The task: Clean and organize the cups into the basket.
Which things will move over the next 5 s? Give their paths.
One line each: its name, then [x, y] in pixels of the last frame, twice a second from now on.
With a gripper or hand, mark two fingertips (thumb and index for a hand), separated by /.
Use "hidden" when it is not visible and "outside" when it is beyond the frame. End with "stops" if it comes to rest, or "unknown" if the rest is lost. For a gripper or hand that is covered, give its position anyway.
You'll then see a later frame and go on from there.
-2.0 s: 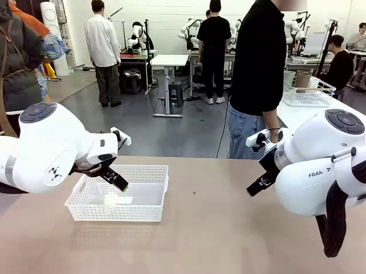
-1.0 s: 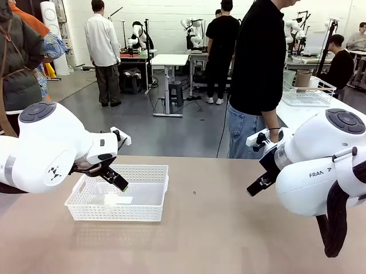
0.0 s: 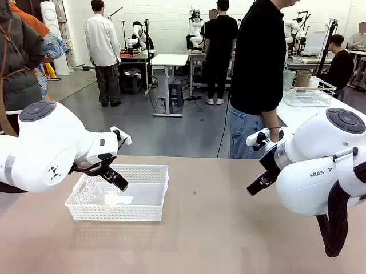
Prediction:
brown cup: [303, 82] [303, 82] [303, 82] [303, 82] [308, 70] [312, 62] [307, 68] [308, 64] hidden hidden [290, 78]
blue cloth: hidden hidden hidden hidden [332, 108] [317, 74] [312, 74] [309, 77] [314, 72] [310, 78] [300, 92]
hand on the left: [283, 147]/[279, 156] outside outside outside [341, 85]/[345, 83] [319, 54]/[327, 55] [313, 60]/[319, 60] [317, 63]/[325, 64] [307, 53]/[313, 55] [302, 53]/[309, 57] [302, 59]/[311, 68]
hand on the right: outside outside outside [304, 77]/[310, 75] [310, 65]/[312, 60] [303, 60]/[308, 56] outside outside outside outside outside
robot's left gripper: [124, 189]/[106, 176] [111, 176]/[93, 160] [90, 183]/[74, 162] [90, 182]/[74, 162] [81, 155]/[69, 153] [34, 106]/[37, 131] outside outside outside stops
robot's right gripper: [270, 179]/[250, 192] [288, 166]/[267, 181] [307, 161]/[284, 186] [303, 165]/[281, 187] [312, 170]/[291, 176] [362, 167]/outside outside outside outside stops

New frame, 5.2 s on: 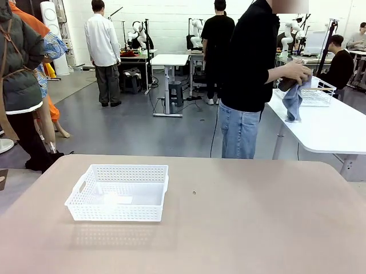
brown cup: [290, 78] [305, 98] [307, 153] [273, 196] stops
blue cloth: [296, 97] [297, 99] [297, 103] [294, 103] [292, 99] [287, 95] [283, 92] [284, 89] [286, 86] [289, 83] [301, 77]
hand on the left: [302, 62]/[312, 72] [315, 84]/[323, 92] [313, 131]/[313, 145] [292, 155]/[289, 169] [304, 125]/[311, 132] [300, 100]/[306, 106] [296, 75]/[301, 79] [295, 68]/[300, 72] [294, 66]/[299, 70] [294, 64]/[299, 68] [299, 60]/[304, 63]
hand on the right: outside outside [304, 84]/[311, 82] [301, 86]/[308, 84] [297, 82]/[303, 80] [294, 76]/[300, 75] [291, 71]/[297, 70] [289, 69]/[294, 67] [287, 68]/[292, 66] [286, 68]/[290, 64] outside
robot's left gripper: outside outside outside outside outside outside [40, 150]/[17, 166] [68, 166]/[41, 177] [84, 180]/[57, 182] stops
robot's right gripper: outside outside outside outside outside outside [356, 207]/[365, 206] [359, 222]/outside [358, 220]/outside [345, 214]/[360, 222] [312, 208]/[322, 220]

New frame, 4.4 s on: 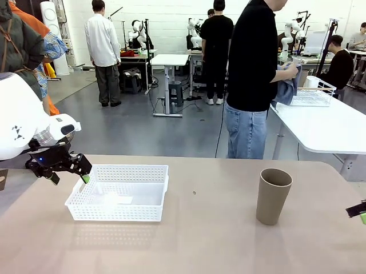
blue cloth: [287, 84] [299, 78] [311, 72] [318, 69] [318, 70] [316, 69] [316, 70] [312, 70] [313, 73] stops
hand on the left: [293, 64]/[298, 68] [298, 61]/[303, 64] [302, 57]/[308, 59] [304, 56]/[310, 56] [305, 57]/[311, 57] [306, 57]/[313, 58] [304, 58]/[311, 59] [303, 59]/[309, 60] [304, 60]/[310, 62] stops
hand on the right: [286, 68]/[290, 64] outside outside outside outside [295, 62]/[299, 59] [294, 62]/[298, 58] outside outside outside outside
robot's left gripper: [86, 181]/[59, 183] [86, 180]/[59, 181] [86, 180]/[59, 181] [86, 180]/[59, 181] [86, 183]/[59, 182] [87, 195]/[62, 192] [91, 199]/[67, 195] [93, 202]/[68, 197] [93, 202]/[68, 197] [91, 205]/[66, 202] [86, 209]/[69, 208]
robot's right gripper: [351, 215]/[364, 220] [317, 211]/[329, 222] [301, 200]/[305, 213] [301, 200]/[305, 213] [298, 198]/[303, 213] [289, 194]/[297, 212] [277, 195]/[285, 212] [263, 196]/[272, 214] [264, 196]/[273, 213] [260, 196]/[270, 214] [258, 198]/[268, 215]

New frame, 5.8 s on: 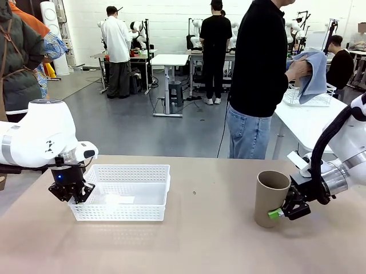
white plastic basket: [123, 193] [126, 193] [148, 197] [168, 200] [183, 201] [188, 200] stops
brown cup: [271, 199] [270, 195] [287, 154] [303, 136] [309, 129] [308, 129] [279, 123] [243, 146] [224, 174] [221, 175] [221, 175]
robot's left gripper: [80, 210]/[76, 210] [81, 208]/[80, 208] [102, 212]/[100, 212] [123, 214]/[122, 214] [141, 216]/[140, 215] [144, 213]/[142, 212] stops
robot's right gripper: [259, 200]/[266, 214] [258, 194]/[267, 211] [269, 158]/[276, 176] [292, 131]/[296, 148] [292, 132]/[297, 148] [292, 132]/[296, 149] [281, 129]/[286, 148] [231, 147]/[233, 168] [227, 178]/[232, 197] stops

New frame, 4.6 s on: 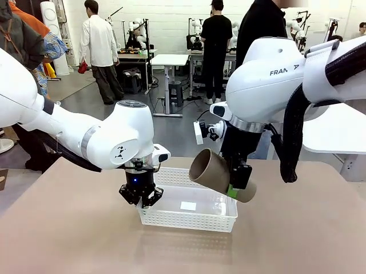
brown cup: [221, 175] [221, 175] [208, 178] [205, 183] [200, 190] [202, 193] [204, 199] [205, 204] stops
robot's right gripper: [225, 177]/[230, 195] [224, 177]/[228, 195] [214, 177]/[213, 195] [211, 181]/[212, 198] [204, 188]/[204, 204] [207, 192]/[206, 207] [209, 199]/[208, 214] [211, 200]/[209, 216] [209, 193]/[207, 210] [226, 169]/[225, 187] [239, 173]/[237, 191]

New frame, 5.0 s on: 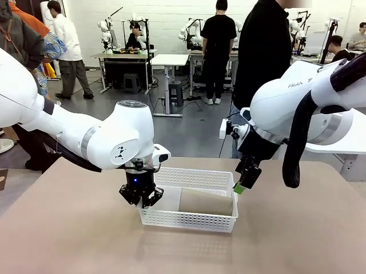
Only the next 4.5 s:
green cup: hidden hidden [299, 66] [301, 64] [302, 71] [299, 115] [294, 169] [293, 186] [292, 193] [291, 200]
blue cloth: hidden hidden [306, 83] [304, 88] [307, 87] [307, 91] [305, 98] [302, 94] [298, 88] [294, 82]
hand on the left: outside outside [315, 58]/[322, 62] [316, 53]/[321, 62] [314, 61]/[322, 65] [310, 99]/[311, 107] [306, 144]/[296, 158] [303, 128]/[297, 140] [301, 97]/[302, 103] [300, 66]/[307, 67]
hand on the right: outside outside outside outside outside outside [309, 78]/[316, 81] [305, 74]/[312, 75] [300, 68]/[306, 68] [295, 63]/[301, 61]
robot's right gripper: [239, 173]/[237, 191] [236, 171]/[234, 190] [250, 148]/[262, 168] [321, 156]/[348, 181] [337, 156]/[352, 172] [340, 151]/[355, 167] [339, 153]/[355, 169] stops

